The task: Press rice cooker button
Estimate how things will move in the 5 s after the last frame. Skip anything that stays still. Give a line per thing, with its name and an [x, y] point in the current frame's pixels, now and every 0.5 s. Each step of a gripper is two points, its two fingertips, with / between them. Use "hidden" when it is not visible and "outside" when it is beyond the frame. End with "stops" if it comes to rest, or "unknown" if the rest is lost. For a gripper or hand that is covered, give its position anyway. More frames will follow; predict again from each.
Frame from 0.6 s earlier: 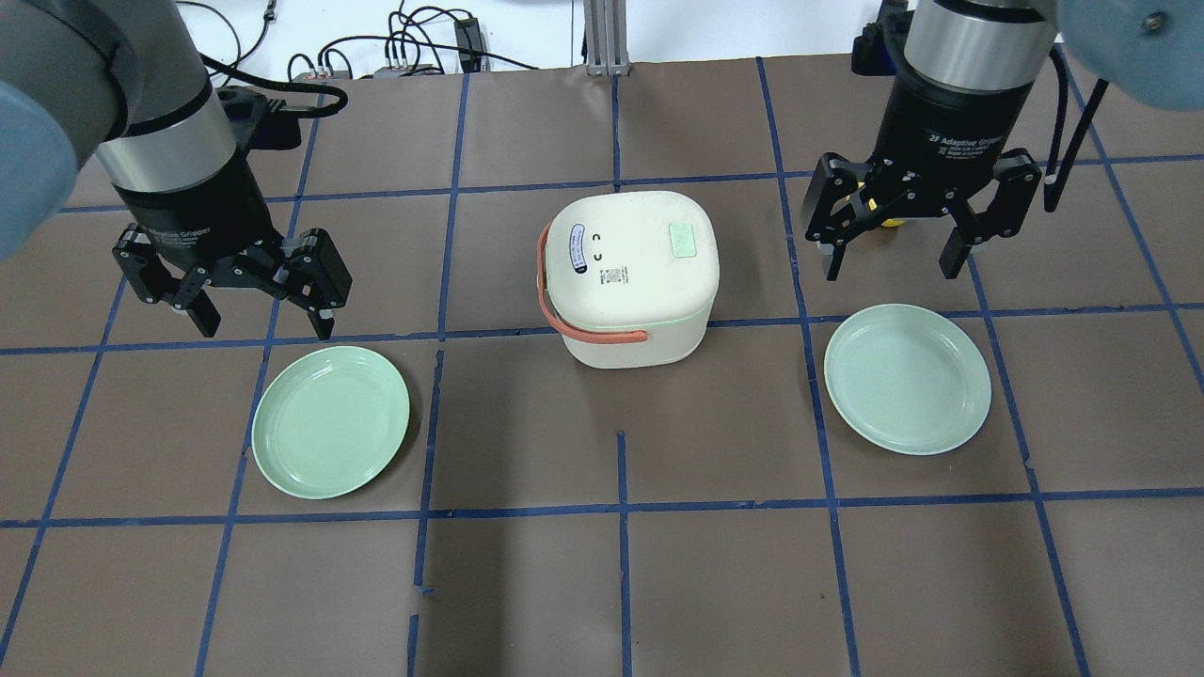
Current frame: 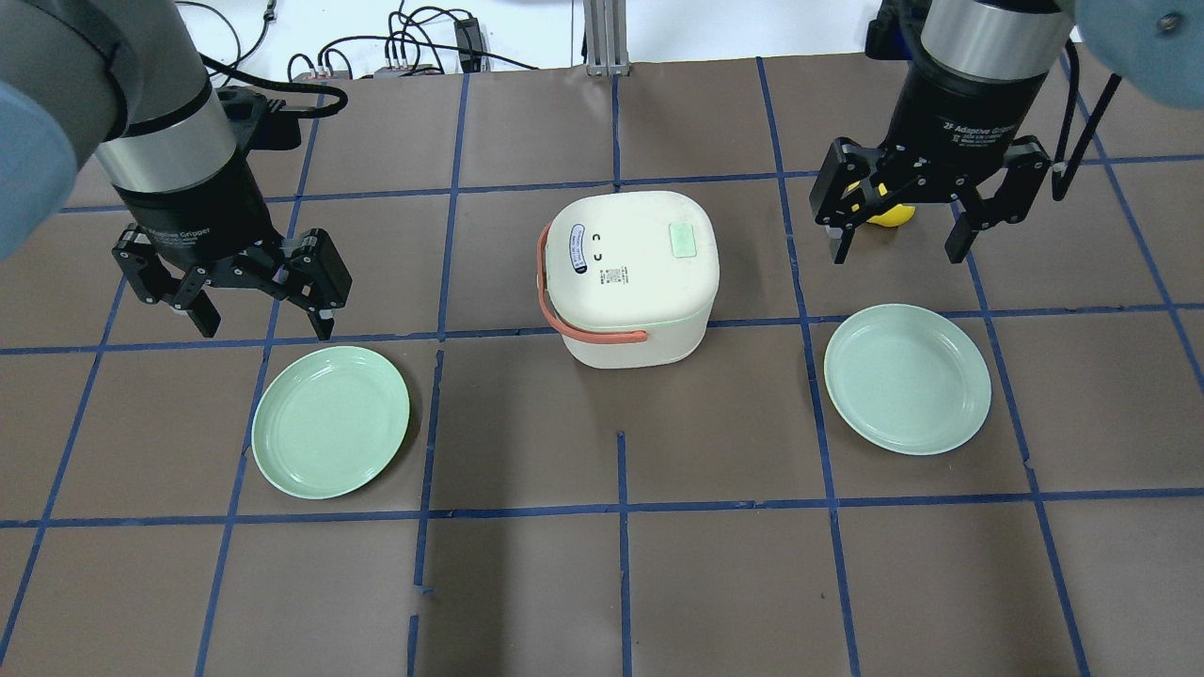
robot's right gripper: [840, 256]/[947, 257] [837, 241]/[940, 240] [803, 209]/[904, 206] [697, 192]/[788, 190] [691, 204]/[776, 201] [694, 215]/[745, 214] [700, 211]/[700, 211] [694, 206]/[695, 206] [693, 212]/[693, 212] [692, 217]/[693, 217] [691, 222]/[692, 222]

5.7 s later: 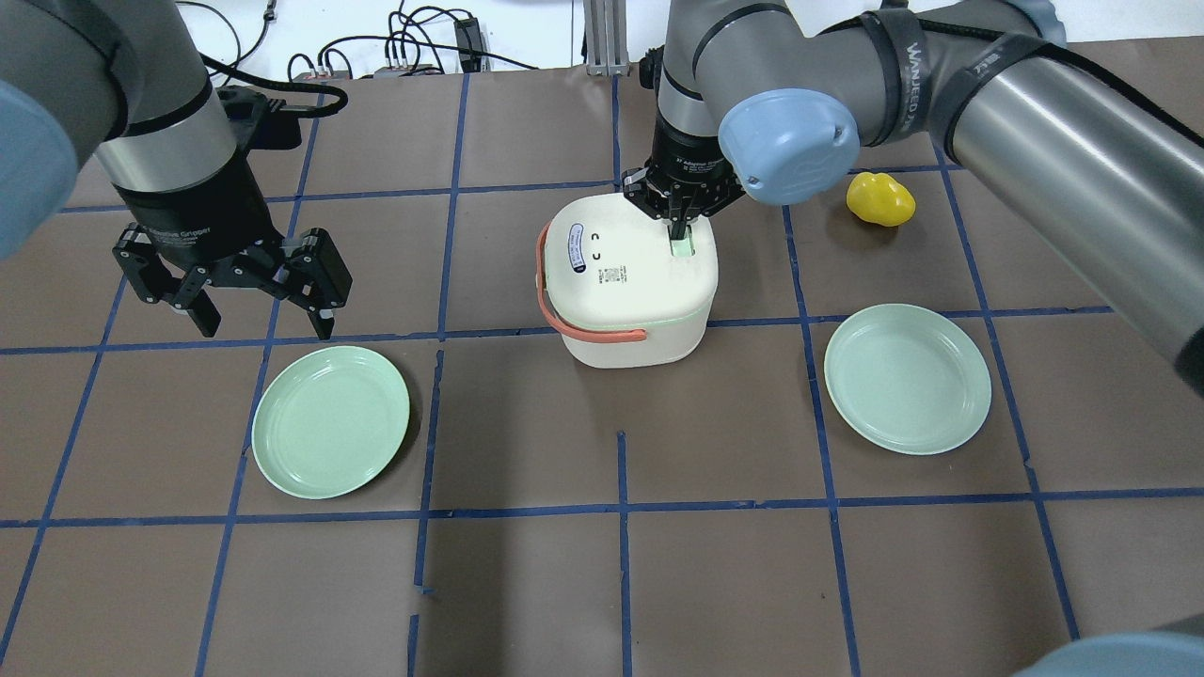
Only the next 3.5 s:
white rice cooker lid: [632, 258] [632, 248] [567, 219] [551, 213] stops
robot's right gripper: [677, 231]/[677, 231] [676, 201]/[685, 201] [664, 131]/[736, 128] [717, 104]/[819, 94] [767, 167]/[876, 157] [839, 215]/[947, 215] [805, 178]/[913, 177] [786, 157]/[891, 154]

